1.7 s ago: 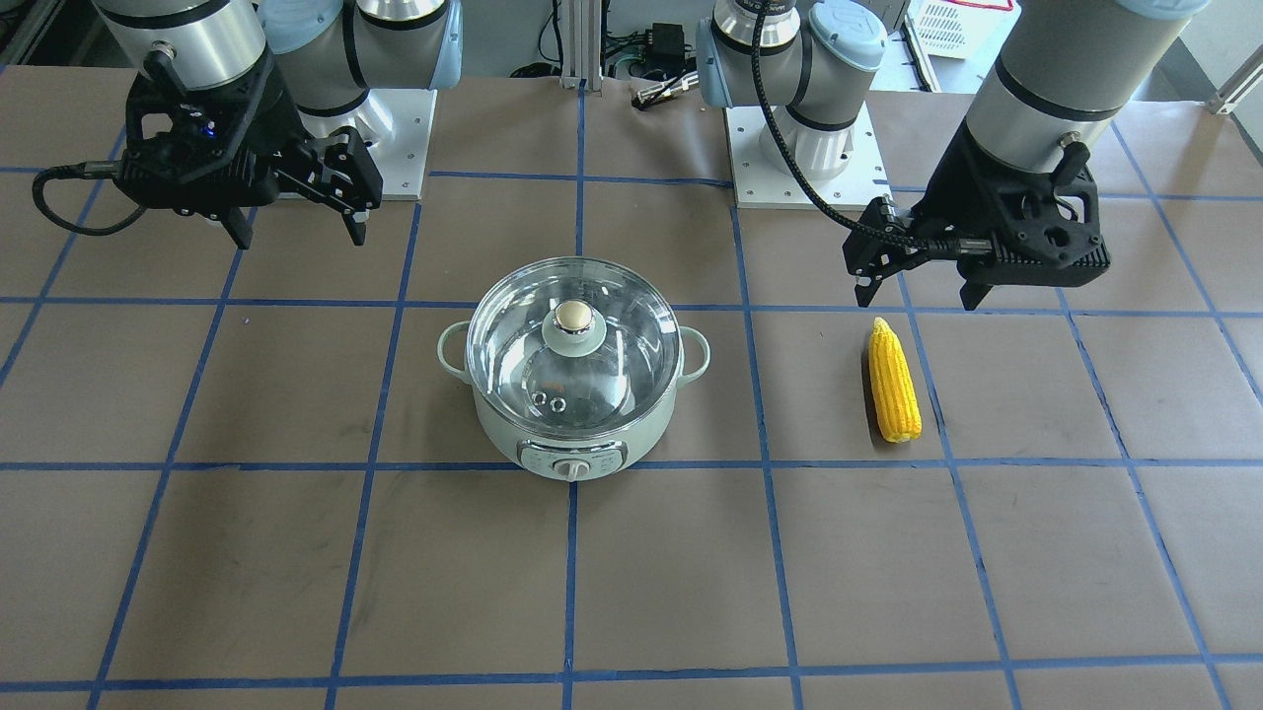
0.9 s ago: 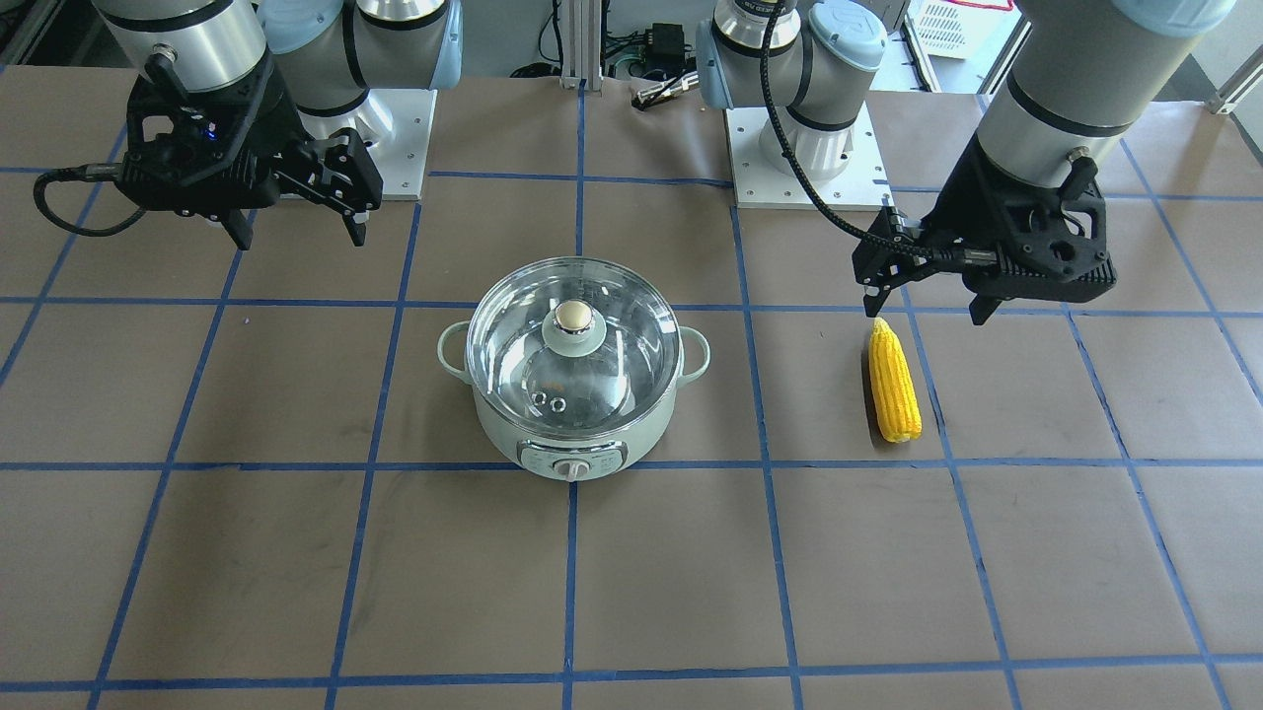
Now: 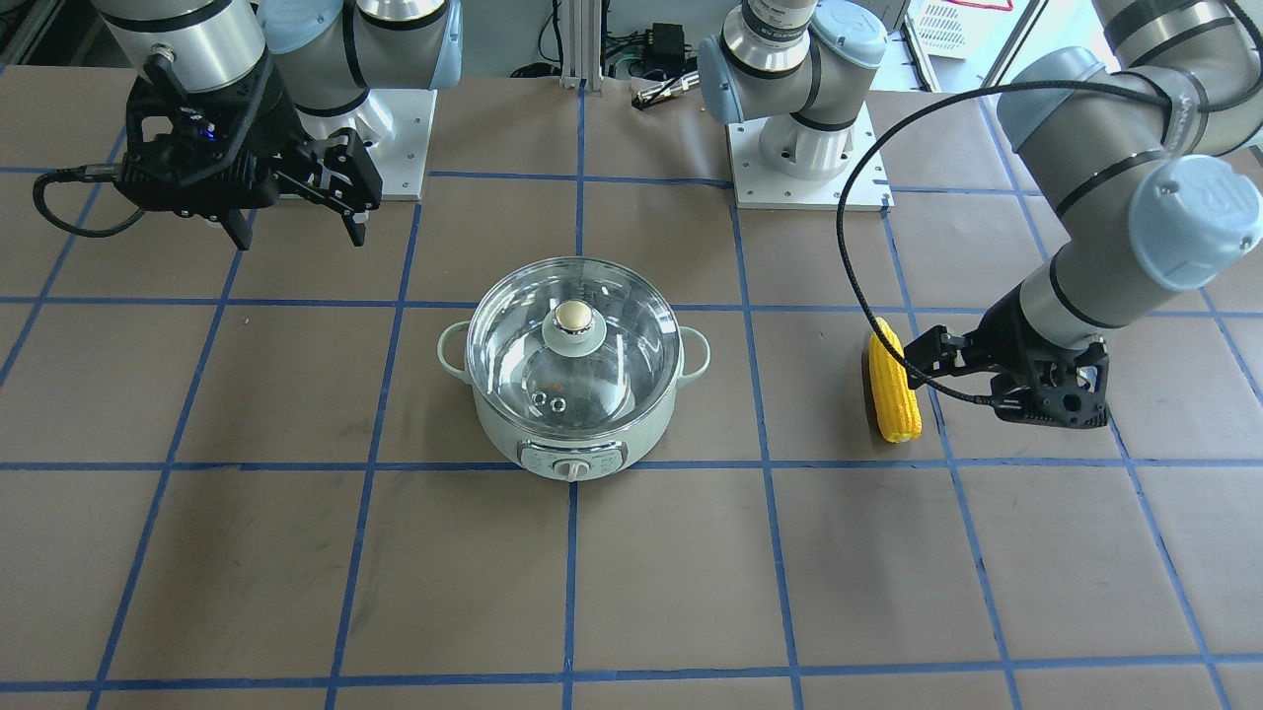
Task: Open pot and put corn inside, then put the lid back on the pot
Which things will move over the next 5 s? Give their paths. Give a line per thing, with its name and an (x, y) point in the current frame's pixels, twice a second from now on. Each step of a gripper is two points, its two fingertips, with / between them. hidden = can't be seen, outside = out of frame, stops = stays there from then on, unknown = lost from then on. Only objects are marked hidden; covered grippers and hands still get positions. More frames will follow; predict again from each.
yellow corn cob: (894, 383) (894, 383) (894, 383) (894, 383) (900, 381) (920, 364) (950, 338) (971, 316) (946, 321) (922, 325) (886, 327)
robot's left gripper: (989, 389)/(913, 382) (947, 404)/(879, 398) (943, 402)/(877, 398) (930, 409)/(869, 404) (914, 407)/(883, 406) (931, 382)/(899, 381) (991, 341)/(962, 343) (990, 331)/(960, 333) (952, 337)/(921, 338) (941, 340)/(910, 341) (918, 343)/(888, 344)
robot's right gripper: (356, 245)/(250, 248) (356, 245)/(250, 248) (356, 245)/(250, 248) (356, 245)/(250, 248) (357, 247)/(251, 249) (423, 279)/(323, 277) (602, 317)/(514, 312) (632, 332)/(551, 326) (625, 335)/(548, 330) (614, 337)/(543, 330) (598, 338)/(553, 333)

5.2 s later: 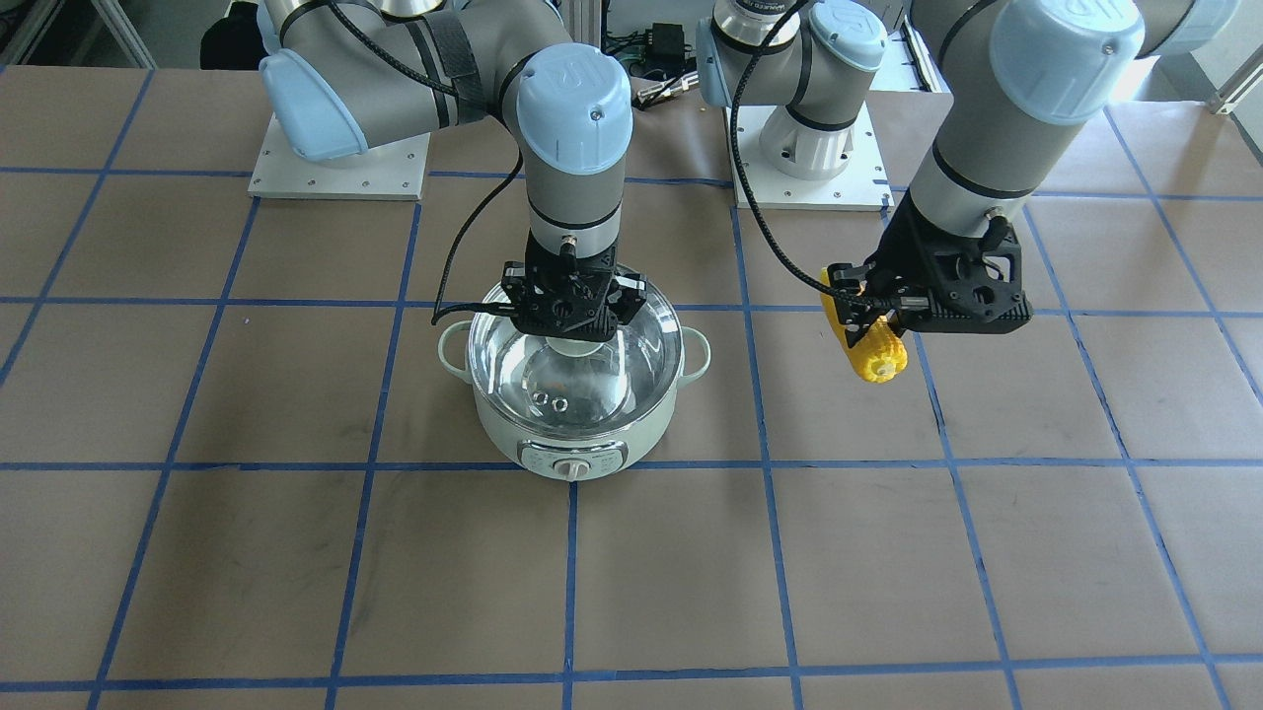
yellow corn cob: (862, 327) (795, 318) (728, 309) (663, 301) (630, 324) (598, 347) (579, 363) (579, 368) stops
glass pot lid with knob: (574, 341) (497, 341) (419, 340) (346, 339) (325, 340) (305, 341) (292, 340) (292, 336) (292, 332) (300, 334) (308, 337)
robot's left gripper: (885, 343)/(855, 343) (826, 329)/(795, 327) (757, 305)/(728, 301) (680, 312)/(651, 306) (617, 323)/(590, 313) (593, 354)/(567, 344) (598, 366)/(559, 352) (652, 381)/(571, 355) (789, 413)/(695, 396) (940, 392)/(839, 384) (958, 374)/(854, 367)
robot's right gripper: (596, 338)/(554, 333) (580, 322)/(535, 317) (522, 306)/(474, 301) (358, 319)/(304, 317) (305, 320)/(250, 319) stops

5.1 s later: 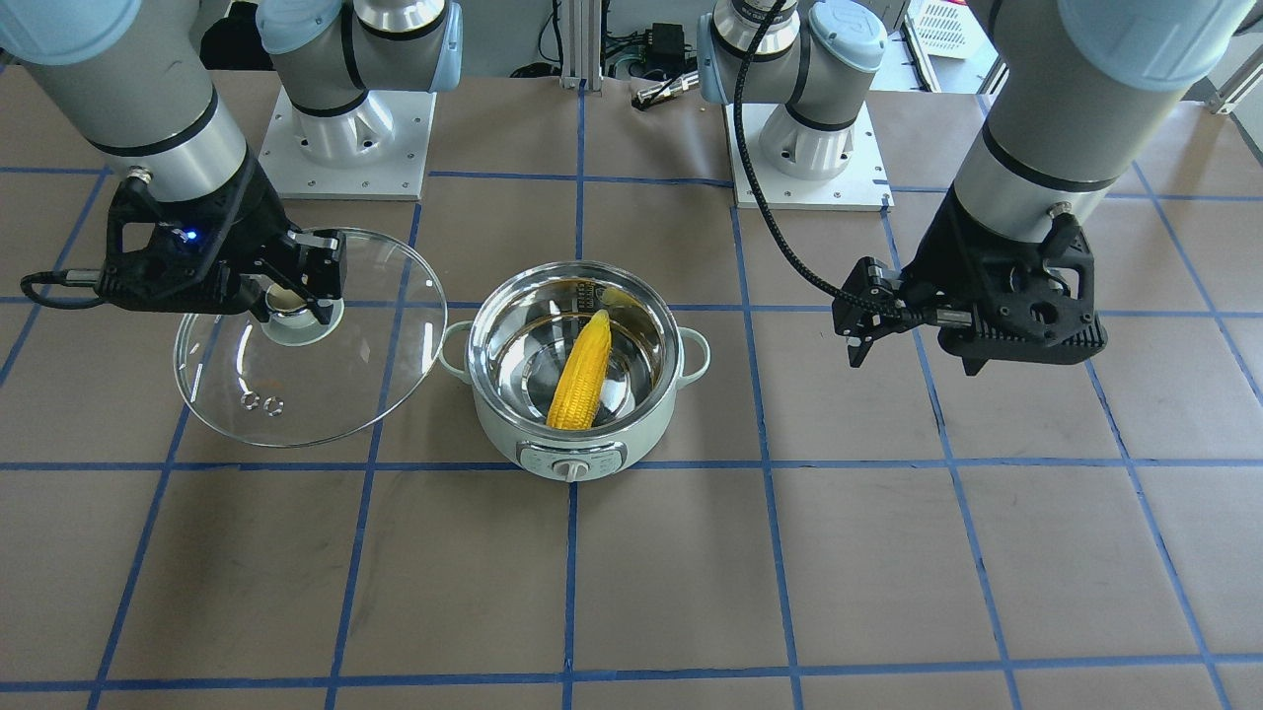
glass pot lid with knob: (310, 337) (454, 329) (536, 327) (564, 331) (571, 336) stops
robot's left gripper: (962, 367)/(858, 361) (969, 362)/(864, 357) (964, 362)/(860, 357) (957, 364)/(854, 359) (952, 364)/(850, 359) (950, 363)/(849, 358) (949, 361)/(848, 356) (947, 361)/(846, 356) (943, 363)/(843, 358) (947, 350)/(846, 346) (946, 346)/(845, 341)
robot's right gripper: (321, 318)/(268, 316) (472, 304)/(421, 301) (567, 314)/(521, 309) (590, 319)/(546, 314) (596, 326)/(553, 322) (597, 333)/(554, 329) stops

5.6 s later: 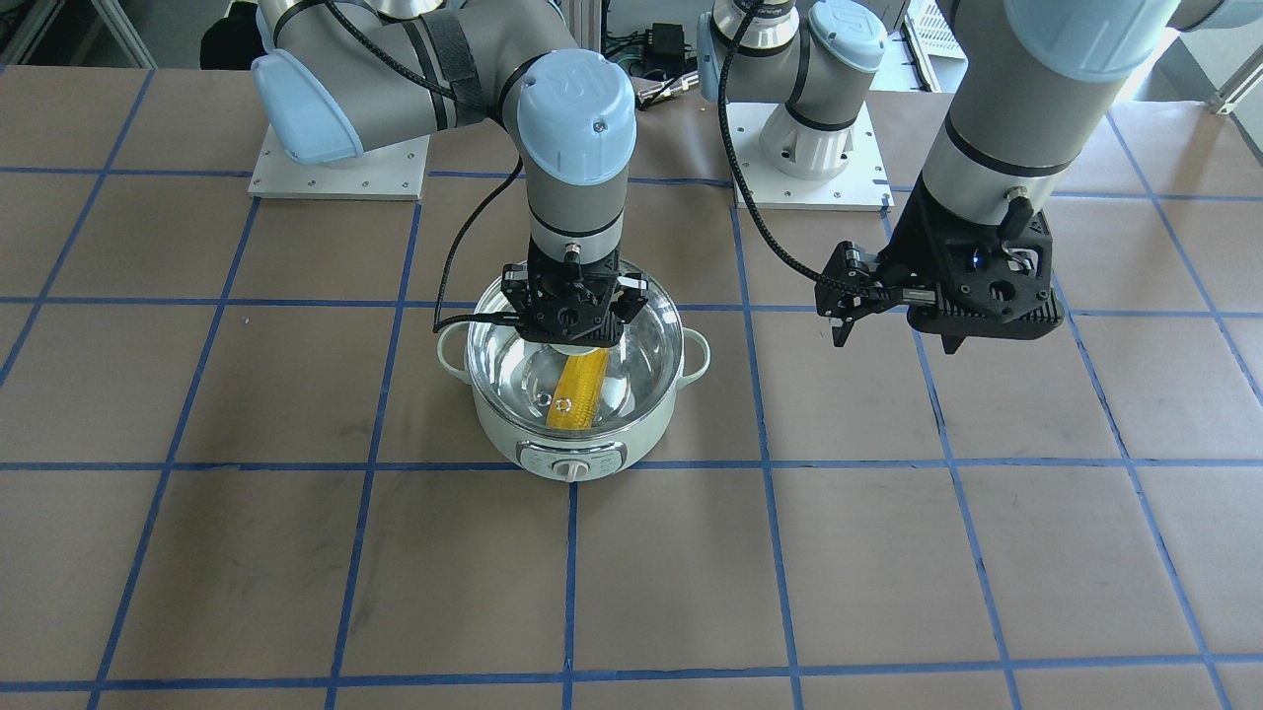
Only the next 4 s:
robot's left gripper: (941, 346)/(841, 341) (939, 346)/(840, 341) (933, 346)/(836, 340) (930, 345)/(834, 340) (930, 345)/(833, 340) (932, 345)/(835, 339) (939, 319)/(839, 314) (942, 284)/(841, 279) (940, 286)/(840, 281)
robot's right gripper: (597, 335)/(555, 331) (597, 336)/(555, 332) (597, 337)/(554, 334) (610, 334)/(542, 329) (598, 314)/(511, 307) (539, 272)/(443, 268) (340, 283)/(231, 269) (279, 282)/(169, 265) (283, 280)/(173, 265)

